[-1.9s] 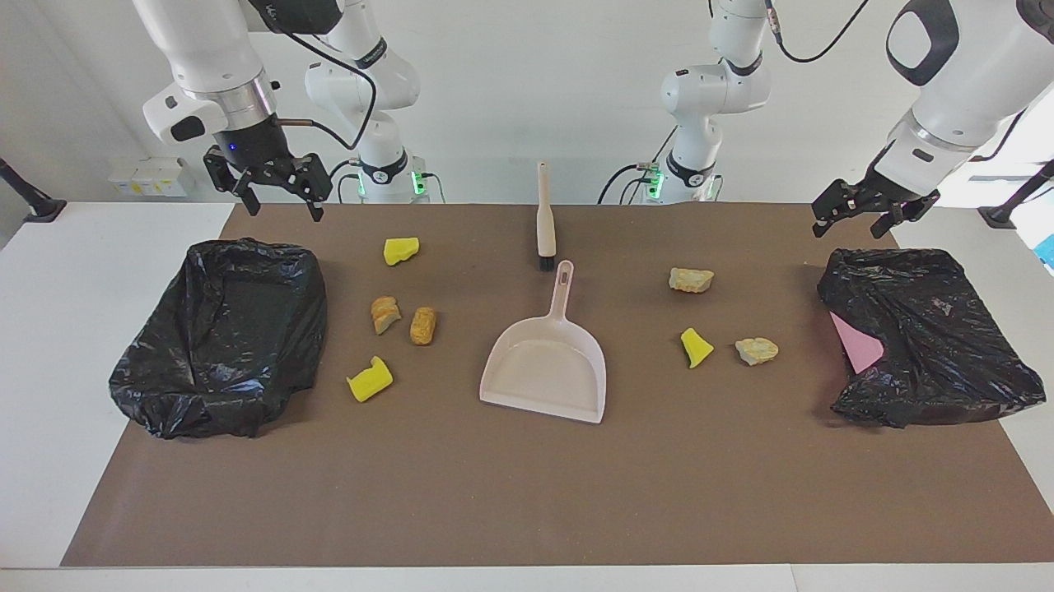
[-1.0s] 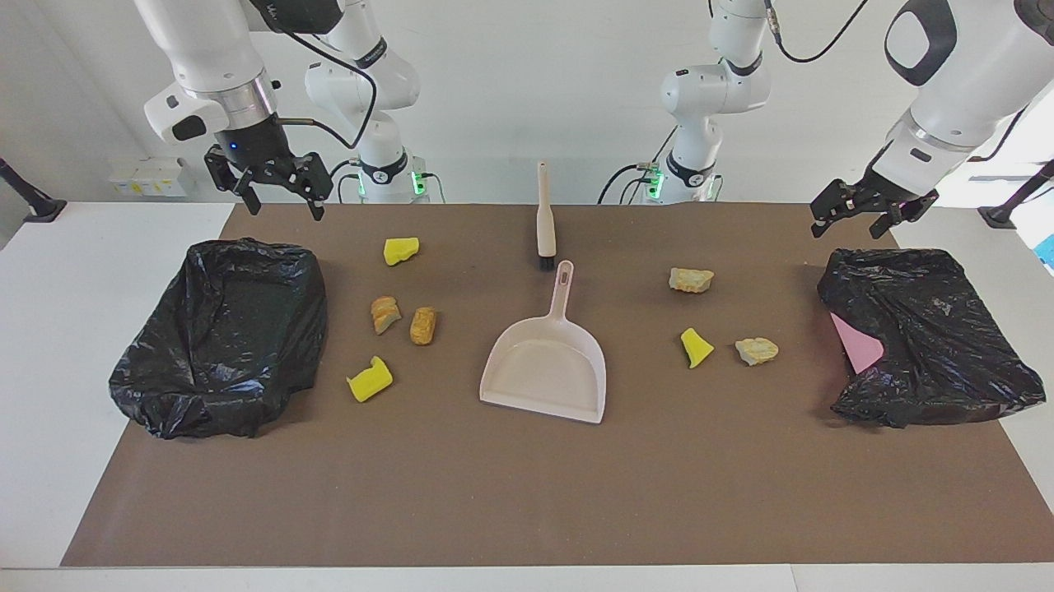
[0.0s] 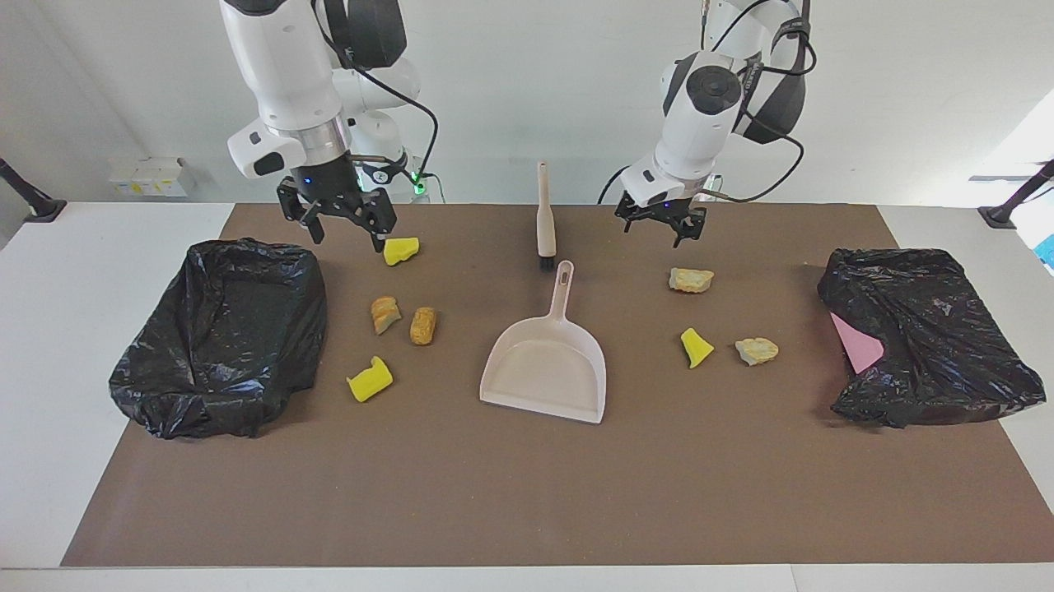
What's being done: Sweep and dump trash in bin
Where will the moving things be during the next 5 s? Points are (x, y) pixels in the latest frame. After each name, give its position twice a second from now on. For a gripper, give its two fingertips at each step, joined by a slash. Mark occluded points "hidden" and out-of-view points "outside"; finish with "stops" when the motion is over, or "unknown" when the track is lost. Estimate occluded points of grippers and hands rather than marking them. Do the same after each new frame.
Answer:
beige hand brush: (545, 220) (545, 220) (545, 220) hidden hidden hidden hidden hidden (651, 248) (695, 237) (703, 234)
robot's left gripper: (623, 231)/(667, 245) (589, 233)/(627, 246) (552, 197)/(589, 206) (529, 187)/(565, 194) (522, 194)/(557, 200) (521, 195)/(553, 201) (535, 199)/(545, 201) (561, 197)/(571, 197) (616, 225)/(626, 221) (663, 219)/(672, 213) (671, 225)/(679, 219)
robot's right gripper: (334, 248)/(389, 257) (431, 279)/(482, 289) (496, 291)/(542, 303) (534, 306)/(576, 318) (541, 296)/(582, 308) (545, 294)/(570, 301) (547, 299)/(561, 302) (529, 310)/(545, 309) (501, 318)/(516, 312) (483, 323)/(493, 311) (476, 327)/(480, 314)

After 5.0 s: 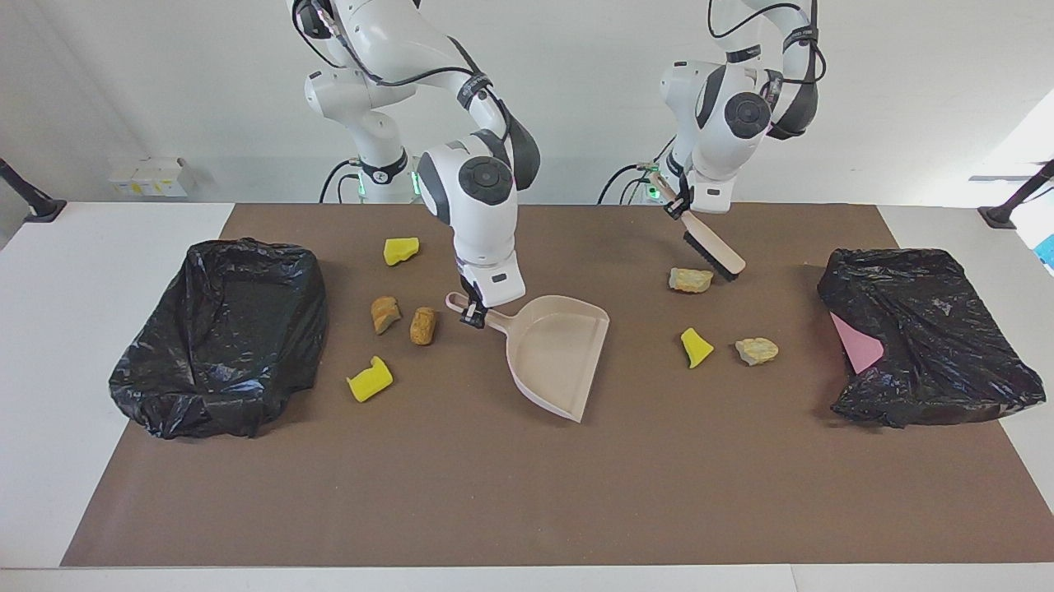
beige hand brush: (703, 233) (695, 255) (641, 299) (619, 303) (672, 305) (770, 310) (796, 318) (749, 327) (677, 332) (611, 316) (607, 298)
oblong bread chunk: (692, 280) (685, 284) (623, 324) (602, 323) (622, 328) (646, 332) (646, 332) (646, 332) (631, 324) (613, 312) (611, 309)
pale bread chunk: (756, 350) (756, 350) (756, 350) (756, 350) (756, 350) (756, 350) (744, 351) (715, 353) (650, 345) (587, 321) (552, 309)
yellow sponge wedge: (697, 347) (697, 347) (667, 368) (665, 369) (664, 370) (664, 370) (664, 370) (664, 370) (628, 370) (570, 354) (541, 350)
robot's left gripper: (670, 227)/(678, 221) (657, 259)/(665, 253) (619, 279)/(629, 276) (588, 275)/(600, 275) (649, 271)/(661, 269) (756, 282)/(768, 280) (777, 293)/(788, 291) (713, 302)/(725, 302) (643, 301)/(655, 303) (568, 279)/(579, 282) (583, 274)/(594, 275)

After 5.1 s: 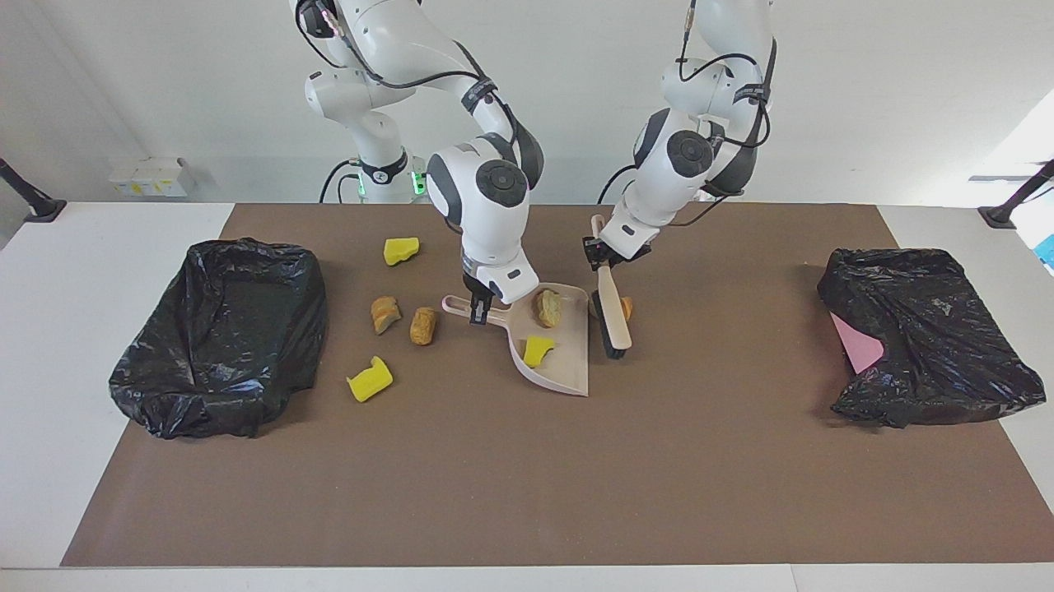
pink dustpan: (542, 334) (542, 334) (542, 329) (542, 329) (542, 329) (540, 329) (526, 329) (453, 315) (390, 305) (286, 294) (185, 293)
beige hand brush: (609, 294) (636, 281) (641, 284) (586, 289) (574, 296) (590, 294) (605, 278) (592, 257) (580, 248) stops
oblong bread chunk: (611, 309) (611, 309) (609, 309) (582, 316) (564, 318) (559, 320) (548, 318) (482, 300) (421, 289) (324, 277) (227, 283)
pale bread chunk: (547, 307) (547, 307) (545, 303) (543, 303) (544, 303) (544, 303) (532, 303) (464, 286) (404, 273) (308, 263) (214, 264)
yellow sponge wedge: (537, 350) (537, 350) (538, 345) (538, 345) (538, 345) (537, 345) (524, 345) (452, 332) (387, 323) (284, 312) (179, 307)
robot's left gripper: (592, 269)/(603, 269) (622, 253)/(633, 250) (610, 266)/(620, 263) (561, 267)/(571, 266) (540, 270)/(550, 268) (559, 271)/(569, 269) (594, 248)/(606, 248) (577, 221)/(588, 221) (563, 229)/(574, 228) (556, 237)/(592, 234) (605, 289)/(640, 279)
robot's right gripper: (477, 325)/(480, 311) (478, 325)/(479, 311) (478, 325)/(479, 311) (477, 325)/(478, 312) (477, 325)/(479, 311) (477, 325)/(478, 311) (462, 326)/(463, 312) (372, 306)/(375, 291) (244, 290)/(250, 275) (127, 271)/(137, 257) (91, 262)/(102, 248)

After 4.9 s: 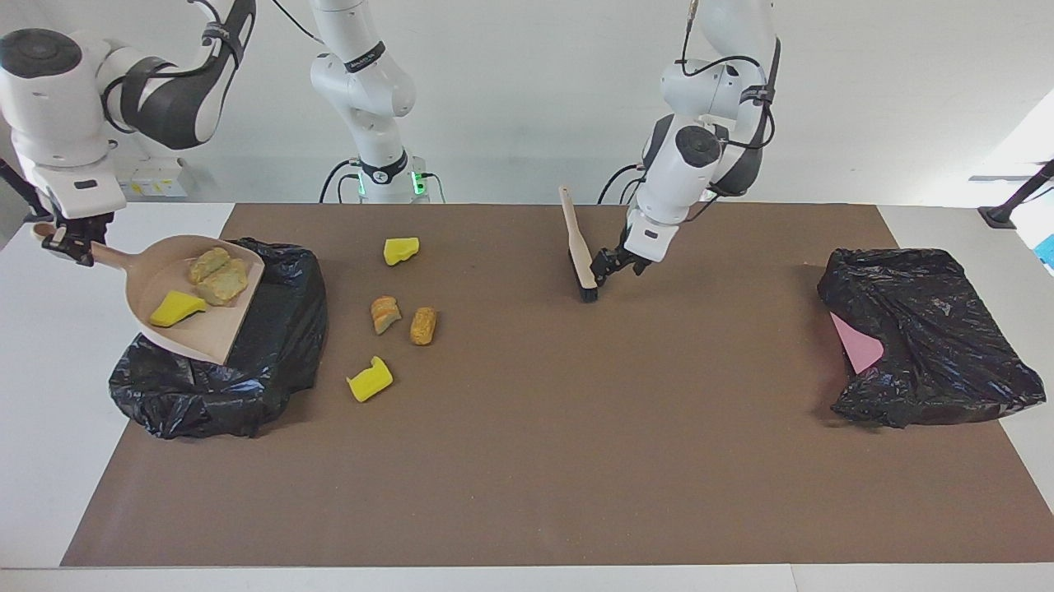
pink dustpan: (184, 294) (188, 283) (174, 263) (161, 250) (214, 273) (324, 311) (437, 353) (485, 373) (532, 397) (584, 411) (596, 409)
oblong bread chunk: (224, 281) (254, 297) (267, 304) stops
pale bread chunk: (209, 263) (256, 276) (277, 281) stops
yellow sponge wedge: (176, 307) (207, 305) (217, 308) (210, 315) stops
robot's left gripper: (599, 285)/(634, 275) (667, 310)/(705, 306) (736, 311)/(784, 313) (801, 288)/(856, 288) (817, 245)/(874, 245) (813, 232)/(869, 232) (808, 230)/(864, 229) (805, 227)/(861, 227) (808, 227)/(864, 227) (806, 233)/(862, 234) (803, 244)/(859, 245)
robot's right gripper: (88, 262)/(98, 248) (105, 248)/(113, 234) (90, 228)/(97, 212) (66, 195)/(74, 180) (108, 229)/(116, 214) (243, 255)/(255, 243) (371, 285)/(387, 277) (465, 304)/(482, 300) (531, 332)/(547, 330) (570, 338)/(586, 338) (578, 339)/(593, 338)

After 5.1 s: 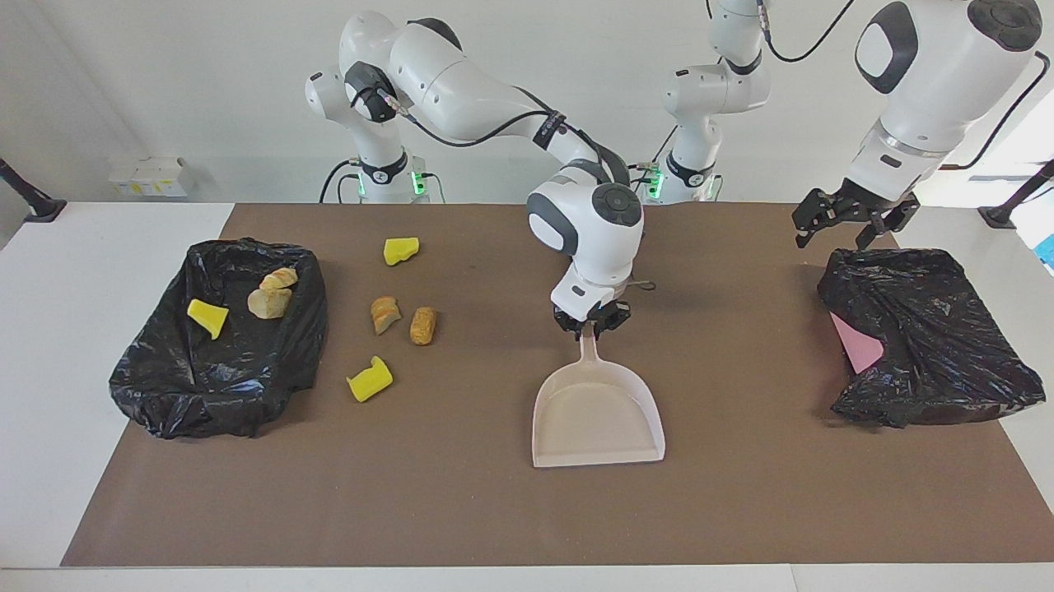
pink dustpan: (596, 408) (596, 408) (596, 408) (596, 408) (596, 408) (596, 408) (596, 409) (608, 417) (649, 423) (660, 401) (636, 359)
beige hand brush: hidden (580, 250) (580, 250) (580, 250) (580, 250) (580, 250) (578, 249) (547, 239) (473, 218) (407, 221) (388, 213)
robot's left gripper: (803, 245)/(859, 246) (799, 251)/(855, 252) (745, 280)/(800, 287) (674, 311)/(726, 318) (605, 338)/(653, 346) (559, 334)/(604, 339) (568, 338)/(597, 341) (595, 347)/(611, 348) (656, 353)/(673, 357) (694, 333)/(709, 343) (691, 311)/(701, 323)
robot's right gripper: (578, 338)/(595, 338) (575, 297)/(618, 296) (562, 227)/(600, 225) (553, 206)/(585, 202) (556, 212)/(584, 209) (559, 214)/(583, 211) (565, 215)/(575, 214) (546, 205)/(557, 206) (478, 176)/(489, 179) (428, 183)/(437, 190) (414, 177)/(423, 184)

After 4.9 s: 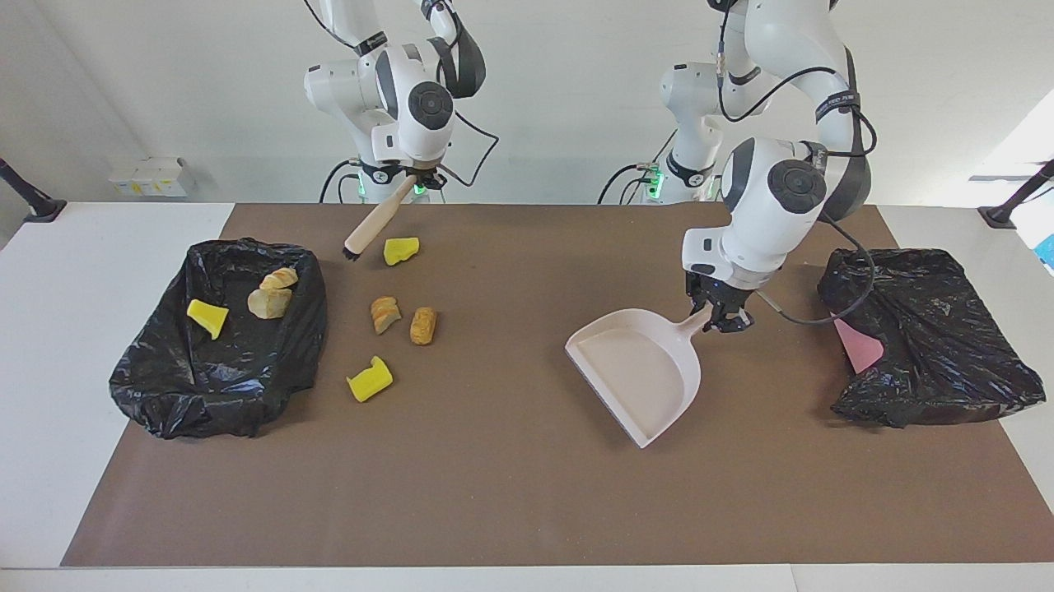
pink dustpan: (644, 367) (613, 336) (573, 326) stops
beige hand brush: (384, 211) (402, 220) (420, 250) (433, 276) (454, 302) (545, 266) (515, 273) (423, 316) (355, 328) (362, 337) (400, 344)
yellow and green sponge piece: (400, 250) (403, 252) (428, 281) (448, 306) (469, 324) (532, 316) (556, 325) stops
golden brown nugget: (423, 326) (423, 326) (423, 326) (430, 337) (457, 358) (519, 367) stops
notched yellow sponge piece: (371, 380) (371, 380) (371, 380) (371, 380) (371, 380) (371, 380) (371, 380) (371, 380) (371, 380) (390, 377) (420, 372)
robot's left gripper: (695, 316)/(706, 329) (665, 296)/(674, 309) (625, 290)/(632, 302) stops
robot's right gripper: (411, 175)/(420, 183) (426, 188)/(434, 194) (440, 218)/(449, 223) (463, 258)/(473, 261) (498, 256)/(509, 255) (527, 228)/(538, 225) (503, 226)/(515, 224) (402, 270)/(415, 270) (357, 279)/(370, 281) (350, 289)/(362, 289) (414, 297)/(426, 295)

